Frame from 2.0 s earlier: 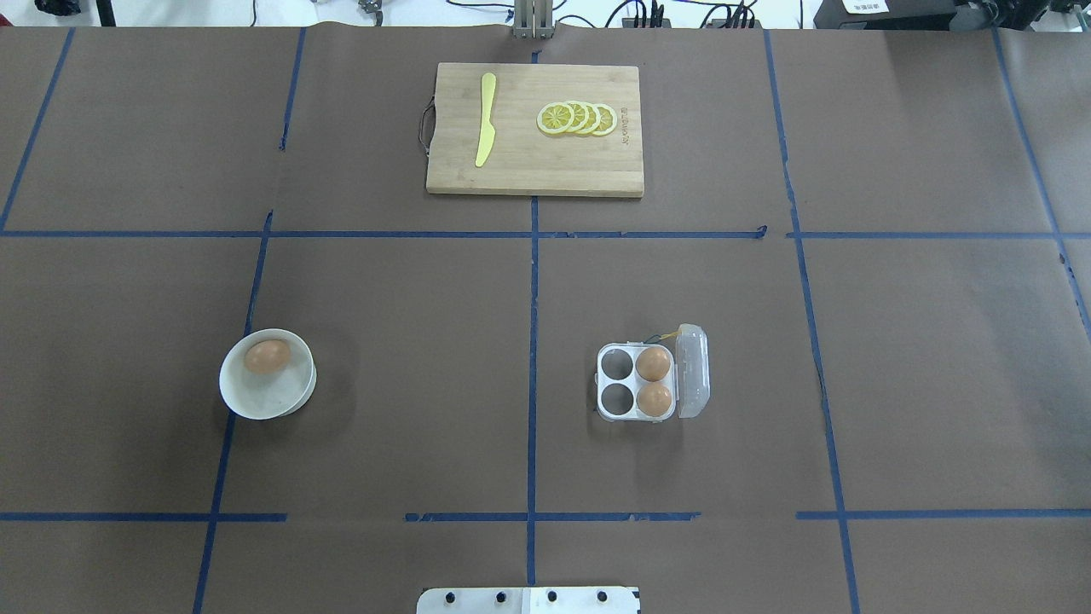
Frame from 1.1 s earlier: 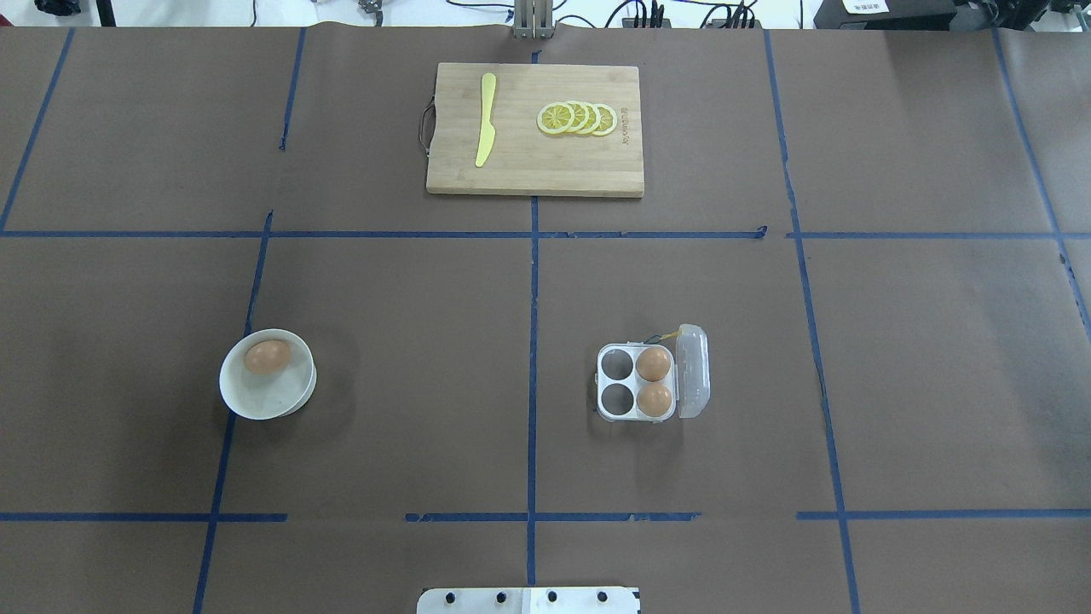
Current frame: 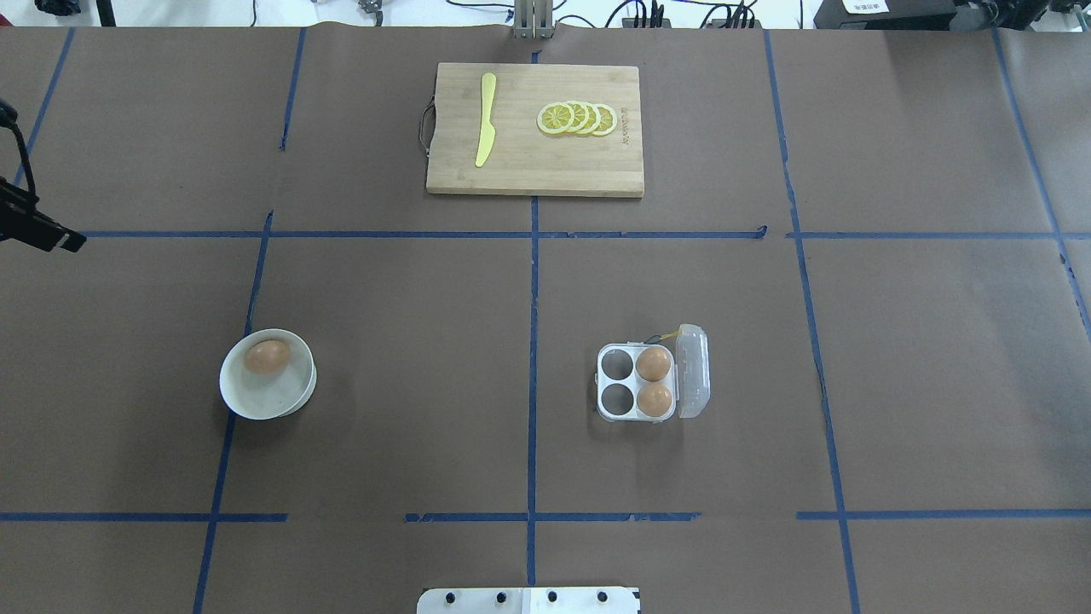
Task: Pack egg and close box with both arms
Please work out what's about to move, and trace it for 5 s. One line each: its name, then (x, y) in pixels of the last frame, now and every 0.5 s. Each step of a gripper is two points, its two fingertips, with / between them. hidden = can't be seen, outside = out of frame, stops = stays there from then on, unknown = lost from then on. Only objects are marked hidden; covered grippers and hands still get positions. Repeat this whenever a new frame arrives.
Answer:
brown egg: (266, 356) (266, 356) (266, 356) (266, 356) (267, 356) (269, 356) (271, 356) (273, 356) (279, 355) (279, 333) (278, 307)
robot's left gripper: (37, 207)/(79, 245) (135, 238)/(172, 289) (205, 269)/(238, 330) (215, 300)/(248, 357) (237, 340)/(270, 392) (243, 348)/(273, 396) (250, 347)/(279, 394) (251, 347)/(280, 394) (257, 346)/(285, 391) (262, 350)/(282, 382) (259, 336)/(276, 362)

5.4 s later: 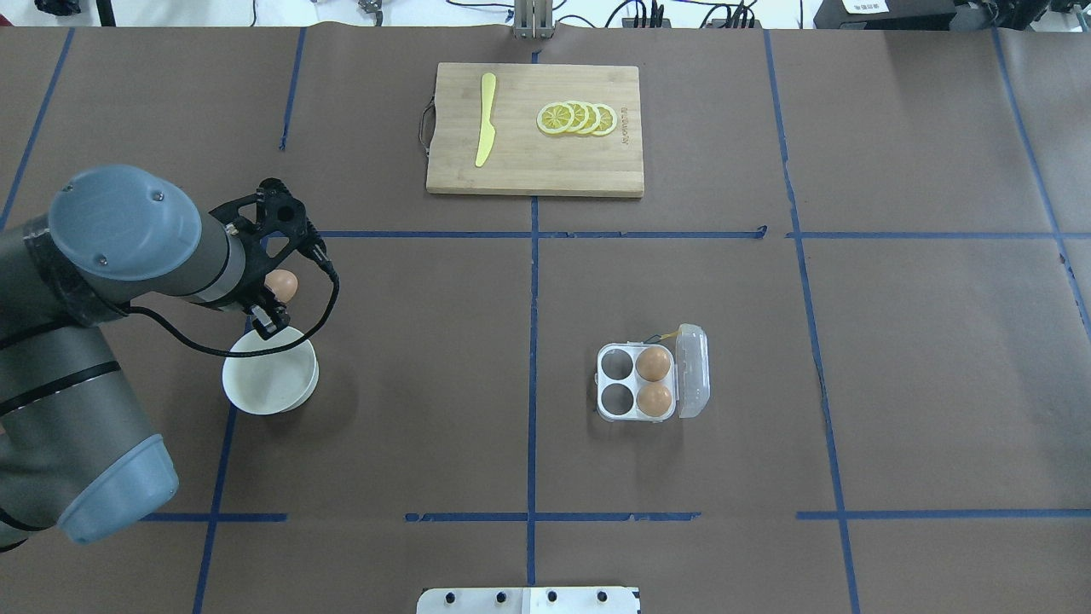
brown egg: (278, 285) (437, 324) (542, 346) (590, 359) (616, 374) (627, 388) (623, 396) stops
robot's left gripper: (260, 280)/(280, 309) (418, 325)/(441, 349) (534, 343)/(557, 366) (578, 356)/(600, 381) (603, 366)/(625, 391) (607, 374)/(629, 400) (595, 363)/(640, 415) (549, 332)/(596, 383) (428, 247)/(480, 289) (290, 181)/(344, 222) (220, 143)/(271, 191)
robot's right gripper: outside outside outside outside outside outside outside outside (985, 256)/(1036, 259) (824, 308)/(873, 320) (722, 360)/(771, 371)

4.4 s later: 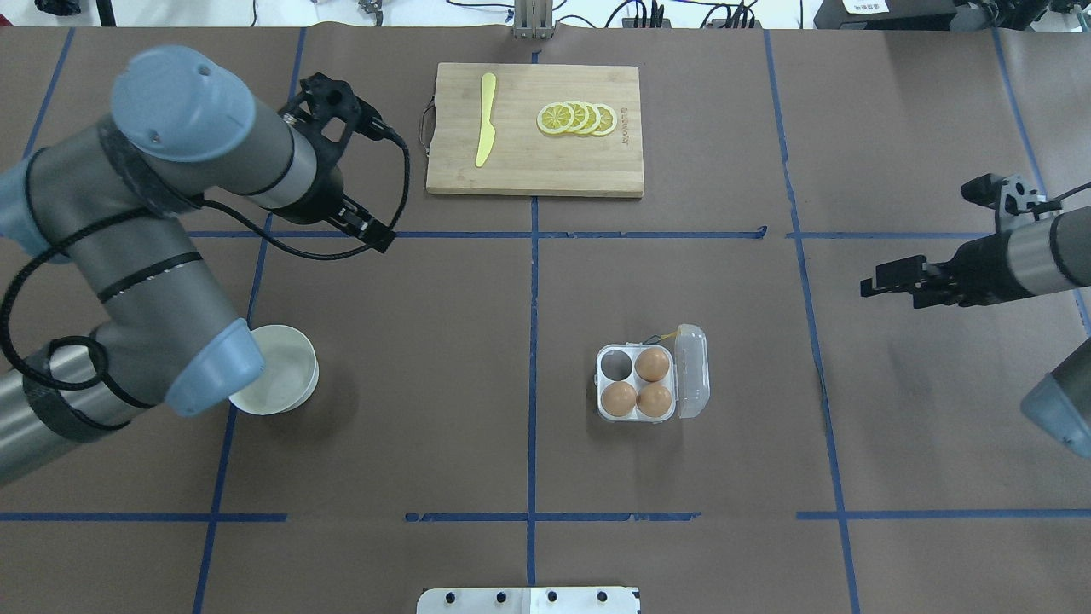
robot's left gripper: (328, 200)/(383, 239) (232, 152)/(283, 199) (207, 133)/(258, 182) (171, 122)/(224, 171) outside/(42, 152) outside outside outside outside outside outside
robot's right gripper: (864, 290)/(913, 301) (751, 351)/(800, 362) (639, 353)/(693, 365) (681, 321)/(739, 339) (849, 271)/(906, 278) (1028, 220)/(1084, 215) outside outside outside stops

